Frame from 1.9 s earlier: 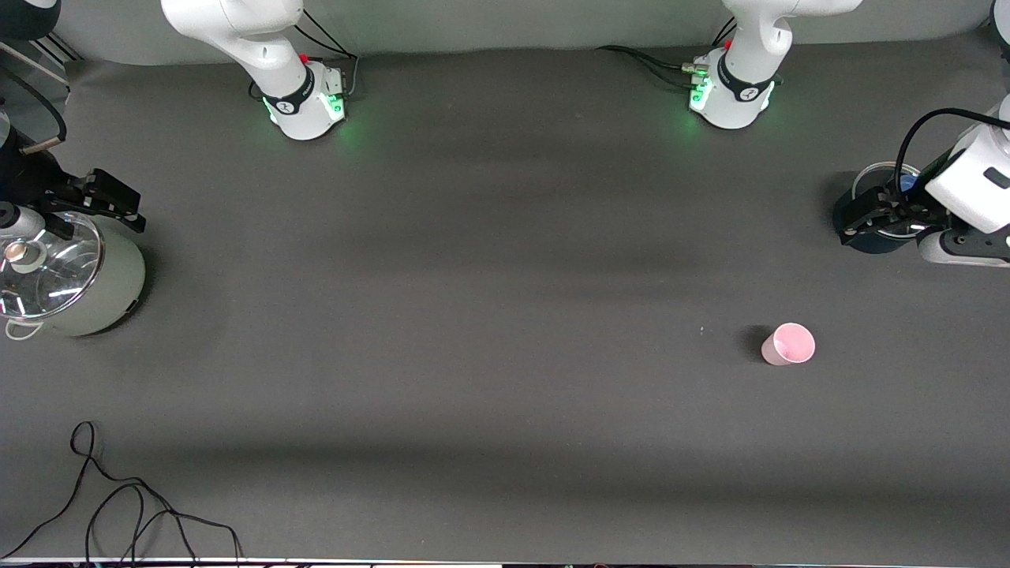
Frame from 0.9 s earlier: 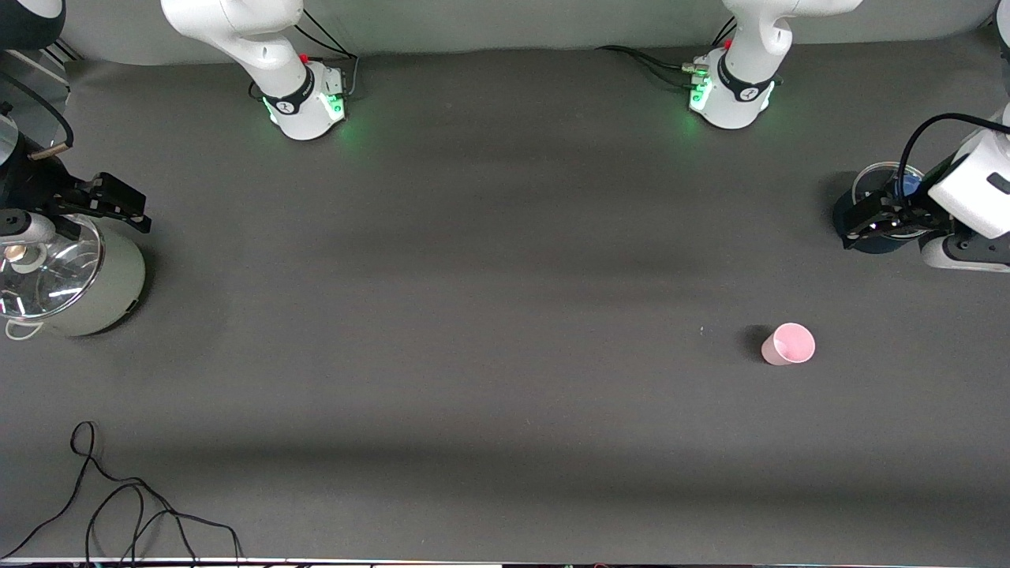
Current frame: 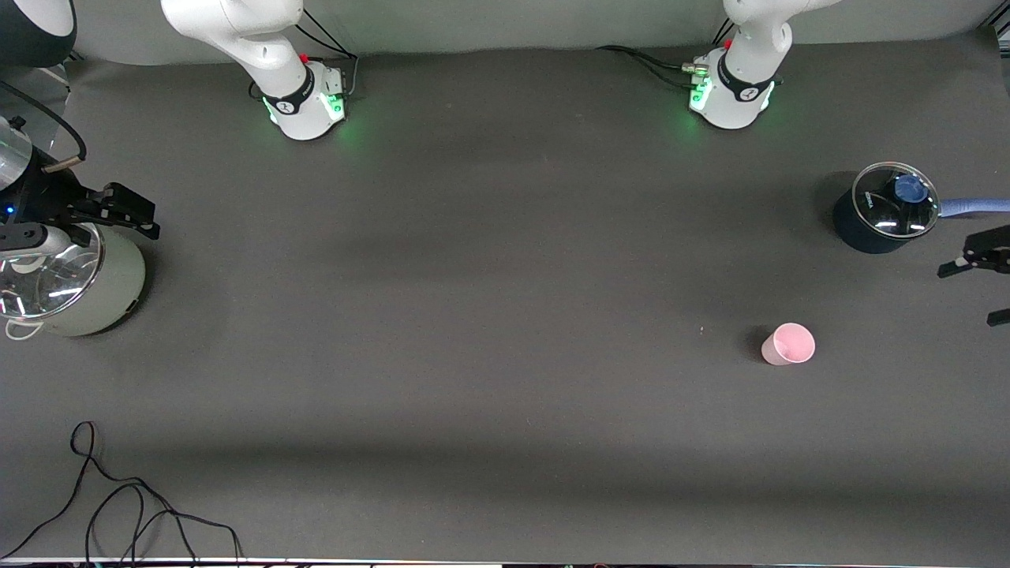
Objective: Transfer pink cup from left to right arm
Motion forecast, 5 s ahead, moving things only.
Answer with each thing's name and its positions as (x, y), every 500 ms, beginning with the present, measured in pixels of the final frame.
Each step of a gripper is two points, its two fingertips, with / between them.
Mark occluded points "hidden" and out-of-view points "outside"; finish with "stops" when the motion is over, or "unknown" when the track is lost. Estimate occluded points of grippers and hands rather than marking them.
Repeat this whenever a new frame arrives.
pink cup: (789, 344) (789, 344) (789, 344) (789, 344) (789, 344) (789, 344) (789, 344) (789, 344) (789, 345) (793, 353) (802, 382)
robot's left gripper: (940, 275)/(985, 320) (922, 309)/(946, 358) (874, 340)/(894, 387) (849, 342)/(870, 385) (821, 328)/(840, 368) (808, 321)/(824, 361) (798, 325)/(814, 365) (779, 329)/(794, 369) (771, 332)/(784, 372) (770, 340)/(780, 369) (784, 371)/(796, 403)

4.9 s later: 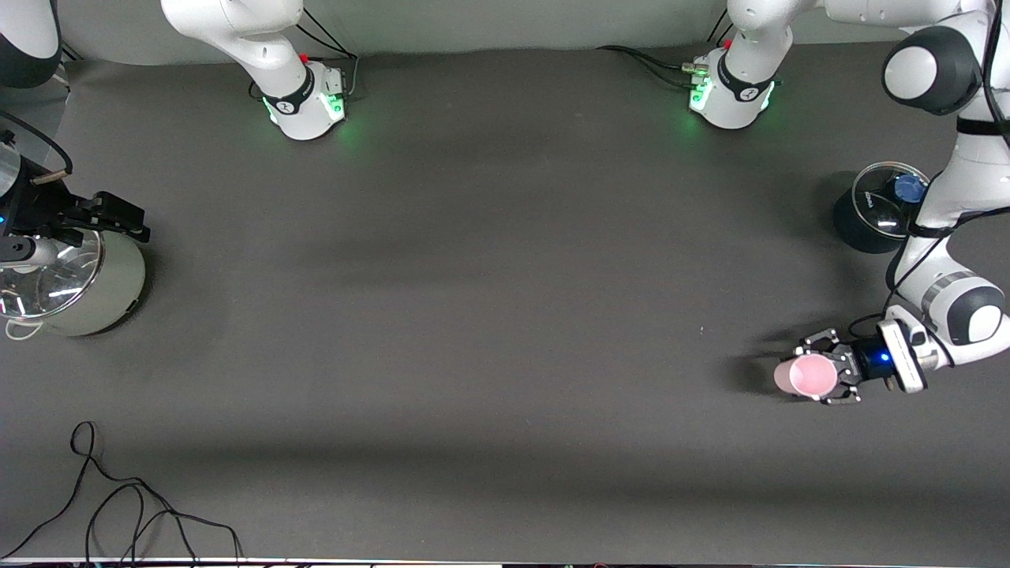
pink cup: (806, 376) (786, 405) (685, 348) (578, 279) (525, 244) (530, 251) (537, 260) (534, 267) (529, 273) stops
robot's left gripper: (782, 361)/(793, 392) (757, 390)/(774, 424) (666, 342)/(685, 376) (541, 263)/(558, 297) (506, 234)/(522, 270) (512, 246)/(531, 284) (520, 255)/(539, 293) (513, 259)/(534, 296) stops
robot's right gripper: (83, 241)/(145, 237) (87, 243)/(148, 239) (93, 242)/(152, 238) (124, 235)/(173, 241) (226, 228)/(272, 246) (328, 214)/(369, 243) (434, 231)/(464, 269) (484, 214)/(524, 244) (498, 238)/(539, 269) (506, 258)/(527, 274) (511, 264)/(520, 271)

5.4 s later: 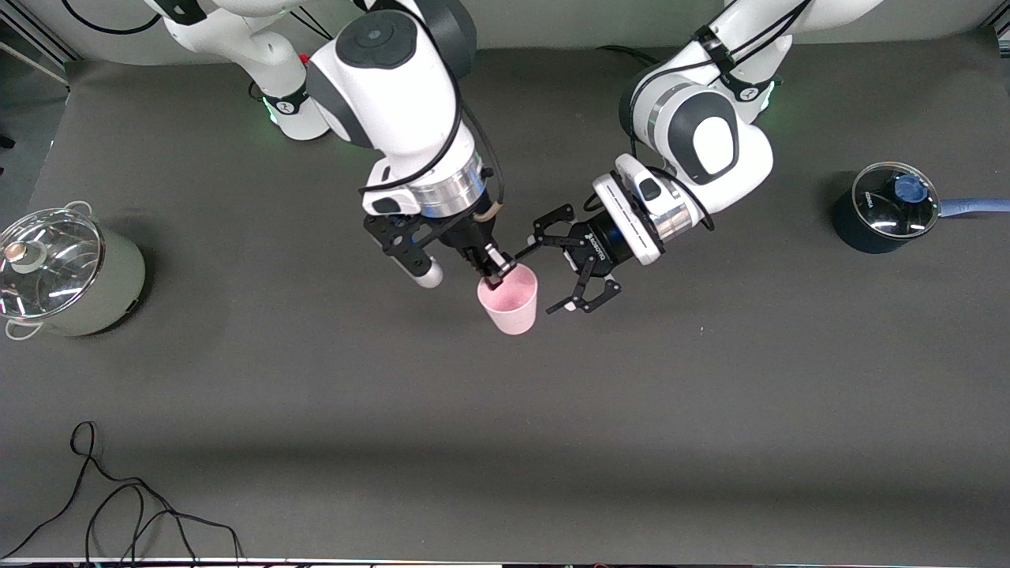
pink cup: (508, 298) (447, 308) (290, 295) (271, 313) (277, 335) (279, 339) (273, 336) stops
robot's left gripper: (515, 262)/(544, 311) (517, 261)/(548, 313) (586, 292)/(617, 340) (648, 271)/(668, 320) (735, 237)/(739, 287) (810, 219)/(826, 262) (822, 203)/(863, 233) (828, 199)/(888, 208) (833, 217)/(899, 222) (842, 229)/(909, 233) (838, 232)/(906, 236)
robot's right gripper: (494, 283)/(496, 285) (432, 295)/(433, 296) (257, 289)/(259, 289) (218, 317)/(220, 318) (250, 341)/(251, 342) (264, 334)/(265, 334) (256, 332)/(257, 333) (249, 330)/(261, 333) (214, 314)/(242, 321) (139, 250)/(182, 258) (61, 210)/(116, 221)

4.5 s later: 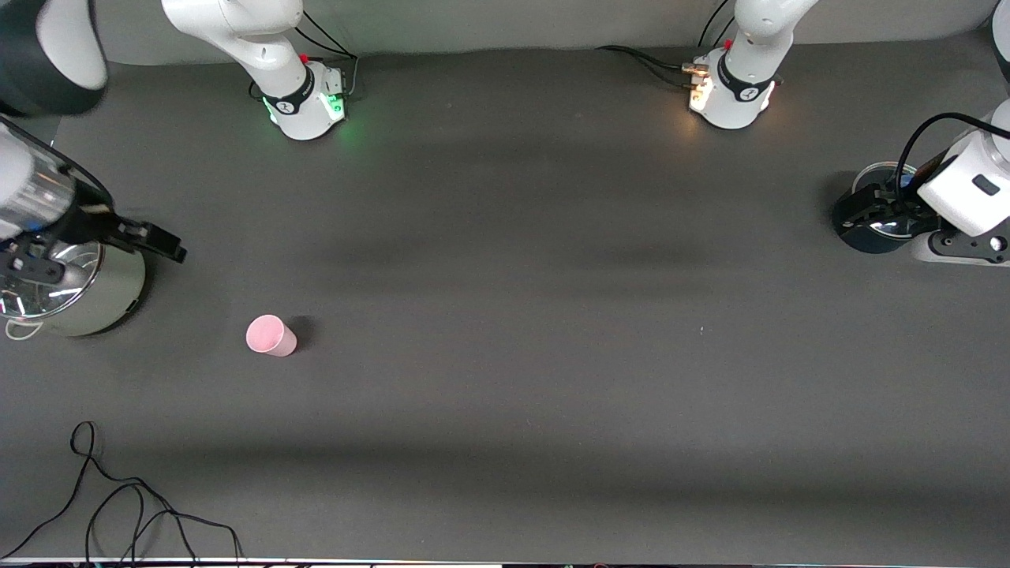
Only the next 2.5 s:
robot's right gripper: (134, 245)/(178, 254) (56, 211)/(112, 221) (64, 223)/(122, 227) (76, 222)/(137, 217) (101, 222)/(163, 213) (99, 224)/(160, 216)

